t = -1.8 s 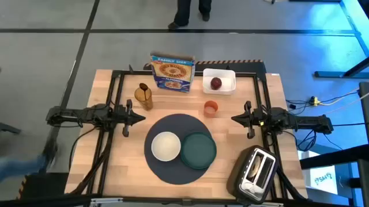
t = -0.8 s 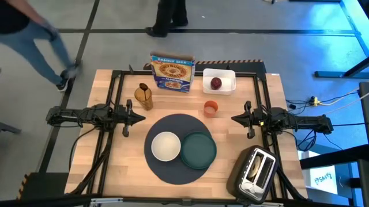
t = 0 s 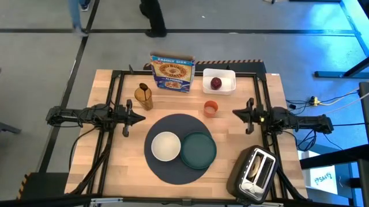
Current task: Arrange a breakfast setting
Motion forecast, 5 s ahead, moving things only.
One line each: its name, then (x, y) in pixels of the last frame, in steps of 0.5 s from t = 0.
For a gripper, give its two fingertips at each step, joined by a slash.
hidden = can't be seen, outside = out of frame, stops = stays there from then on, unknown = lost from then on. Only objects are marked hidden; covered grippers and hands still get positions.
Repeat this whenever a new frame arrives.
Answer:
cereal box: (172, 72) (172, 72) (172, 72) (172, 72) (172, 72) (173, 72) (178, 76) (186, 83) (189, 90) (187, 95) (191, 93)
robot's left gripper: (146, 119)/(146, 119) (145, 117)/(145, 117) (139, 102)/(139, 103) (143, 68)/(148, 74) (148, 55)/(152, 61) (157, 63)/(158, 70) (164, 72)/(164, 72) (171, 80)/(171, 80) (176, 87)/(176, 87) (175, 88)/(175, 93) (160, 77)/(161, 90)
robot's right gripper: (232, 111)/(232, 111) (240, 95)/(240, 95) (248, 88)/(248, 88) (235, 78)/(240, 73) (223, 80)/(229, 71) (222, 83)/(228, 74) (214, 82)/(219, 76) (199, 81)/(204, 68) (187, 88)/(190, 78) (191, 86)/(191, 86) (207, 69)/(207, 69)

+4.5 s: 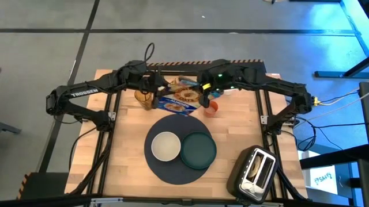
cereal box: (187, 95) (191, 93) (195, 90) (199, 87) (175, 103) (164, 115) (161, 118) (159, 116) (156, 116) stops
robot's left gripper: (175, 88)/(175, 93) (160, 77)/(161, 90) (171, 81)/(171, 96) (172, 95)/(172, 96) (143, 98)/(143, 98) (138, 93)/(138, 93) (145, 94)/(145, 94) (145, 89)/(145, 89) (146, 90)/(146, 90) (147, 93)/(146, 93) (148, 97)/(147, 97)
robot's right gripper: (191, 86)/(191, 86) (207, 69)/(207, 69) (210, 68)/(210, 68) (210, 67)/(210, 67) (227, 49)/(230, 43) (221, 54)/(225, 48) (206, 83)/(209, 78) (179, 125)/(181, 121) (172, 132)/(173, 128) stops

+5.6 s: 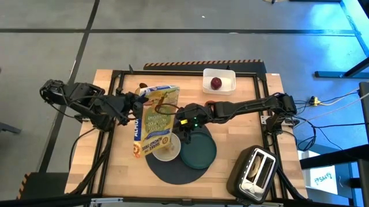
cereal box: (156, 120) (157, 120) (157, 120) (156, 118) (156, 117) (157, 116) (160, 114) (168, 106) (181, 61) (179, 44) (176, 43)
robot's left gripper: (148, 99)/(148, 99) (149, 98)/(149, 98) (149, 95)/(149, 95) (148, 93)/(148, 93) (146, 92)/(146, 92) (145, 90)/(145, 90) (144, 90)/(144, 90) (147, 84)/(147, 85) (152, 66)/(152, 66) (170, 68)/(170, 68) (180, 71)/(180, 71)
robot's right gripper: (173, 132)/(174, 128) (173, 132)/(174, 128) (173, 133)/(174, 128) (173, 133)/(174, 129) (172, 134)/(173, 130) (173, 129)/(173, 124) (176, 124)/(176, 119) (192, 97)/(193, 92) (236, 57)/(241, 50) (234, 59)/(240, 47) (224, 57)/(229, 45)

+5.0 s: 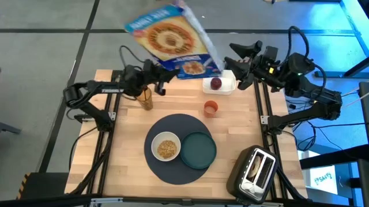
cereal box: (176, 43) (196, 63) (204, 69) (195, 64) (181, 64) (174, 69) stops
robot's left gripper: (180, 71)/(180, 71) (188, 86)/(188, 87) (189, 85)/(188, 86) (173, 68)/(172, 74) (151, 70)/(153, 77) (149, 72)/(152, 79) (146, 72)/(149, 78) (146, 73)/(149, 79) (147, 72)/(150, 78) (160, 79)/(162, 86) (179, 100)/(179, 108)
robot's right gripper: (224, 57)/(229, 45) (219, 57)/(225, 46) (219, 54)/(219, 54) (218, 43)/(218, 43) (190, 53)/(190, 53) (181, 65)/(181, 65) (180, 67)/(183, 61) (186, 59)/(190, 52) (200, 48)/(207, 43) (231, 83)/(236, 78) (254, 142)/(249, 133)

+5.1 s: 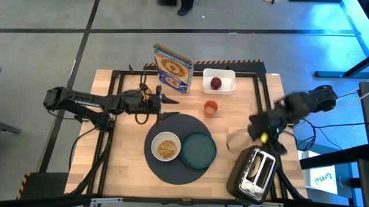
bagel half: (254, 167) (254, 167) (254, 167) (244, 157) (234, 147) (220, 138) (210, 136) (201, 137) (194, 137) (193, 140) (195, 142)
robot's left gripper: (179, 103)/(180, 112) (177, 117)/(177, 126) (176, 119)/(176, 129) (177, 125)/(176, 134) (190, 135)/(188, 145) (204, 131)/(203, 141) (205, 132)/(204, 139) (195, 137)/(195, 138) (190, 138)/(190, 139) (193, 140)/(192, 141) (194, 138)/(191, 139)
robot's right gripper: (258, 151)/(253, 142) (265, 168)/(259, 159) (260, 168)/(256, 163) (262, 165)/(262, 164) (252, 152)/(251, 152) (228, 138)/(228, 138) (220, 136)/(220, 136) (217, 133)/(216, 126) (220, 127)/(220, 117) (221, 129)/(221, 119) (222, 124)/(223, 114)

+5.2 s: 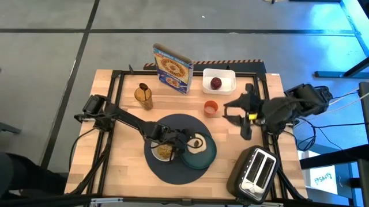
robot's left gripper: (193, 134)/(189, 135) (187, 117)/(186, 122) (180, 106)/(182, 111) (177, 102)/(179, 107) (177, 99)/(180, 104) (177, 99)/(180, 104) (177, 99)/(180, 104) (177, 96)/(179, 101) (177, 94)/(179, 99) (178, 93)/(180, 98) (179, 90)/(180, 96)
robot's right gripper: (223, 116)/(224, 107) (224, 86)/(229, 79) (219, 79)/(222, 77) (218, 80)/(222, 79) (215, 76)/(219, 75) (217, 82)/(219, 79) (215, 78)/(217, 76) (215, 78)/(219, 78) (213, 82)/(216, 82) (219, 82)/(222, 80) (213, 79)/(216, 78)

